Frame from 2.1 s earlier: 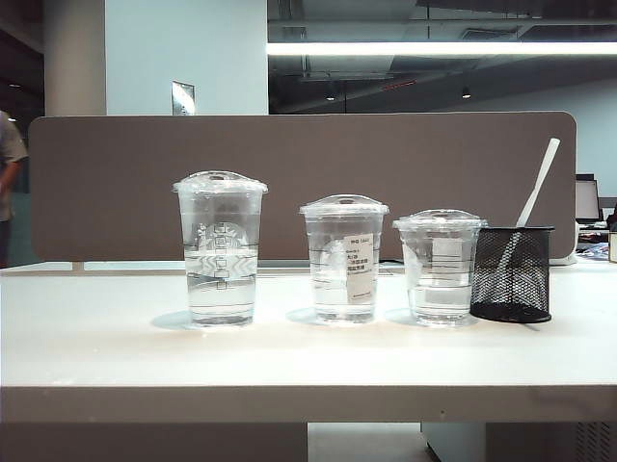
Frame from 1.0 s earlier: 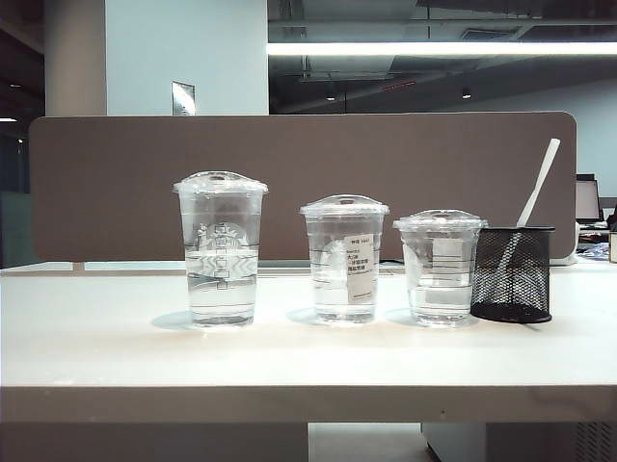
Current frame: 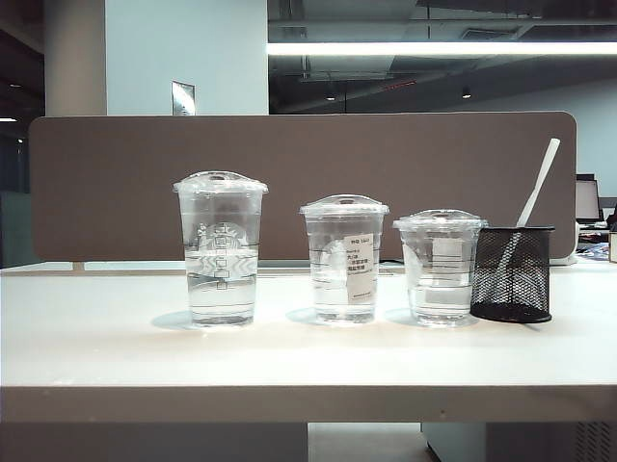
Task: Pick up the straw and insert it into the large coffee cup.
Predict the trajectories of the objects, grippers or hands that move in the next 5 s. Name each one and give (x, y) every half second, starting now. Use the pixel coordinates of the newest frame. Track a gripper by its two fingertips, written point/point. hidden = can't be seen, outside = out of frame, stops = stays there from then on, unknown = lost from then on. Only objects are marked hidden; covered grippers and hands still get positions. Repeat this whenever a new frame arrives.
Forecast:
white straw: (521, 224) (521, 224) (521, 224) (521, 224) (521, 224) (521, 224) (521, 224) (523, 225) (513, 218) (482, 172) (457, 68)
black mesh pen holder: (512, 274) (512, 274) (512, 274) (512, 274) (512, 274) (512, 274) (512, 274) (511, 274) (502, 274) (474, 270) (474, 270)
robot's right gripper: outside outside outside outside (580, 144)/(597, 148) (554, 179)/(584, 188) (529, 187)/(565, 196) (517, 178)/(535, 183) (519, 175)/(523, 176) (495, 118)/(499, 119) outside

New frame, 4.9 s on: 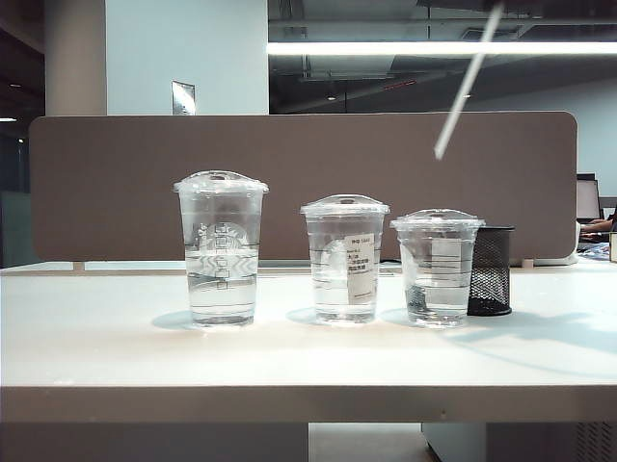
white straw: (472, 74) (339, 22) (265, 43) (241, 68) (239, 105) (217, 209) (215, 216) stops
robot's right gripper: (477, 1)/(480, 2) outside outside outside (245, 12)/(249, 15) (231, 55)/(248, 66) outside outside outside outside outside/(593, 1)

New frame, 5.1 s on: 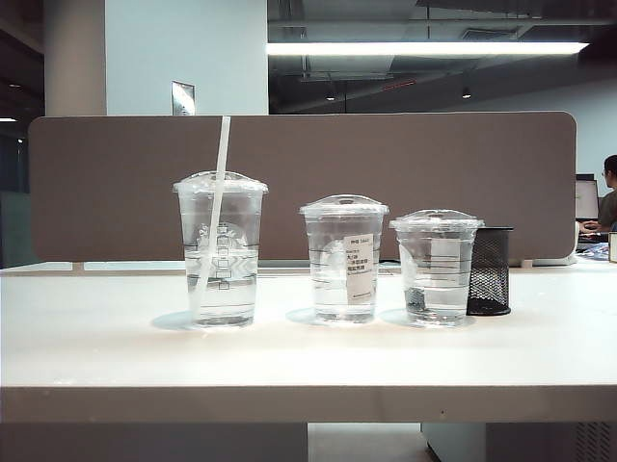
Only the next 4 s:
robot's right gripper: (583, 43)/(585, 45) (578, 208)/(580, 209) (580, 210)/(582, 210) outside outside outside stops

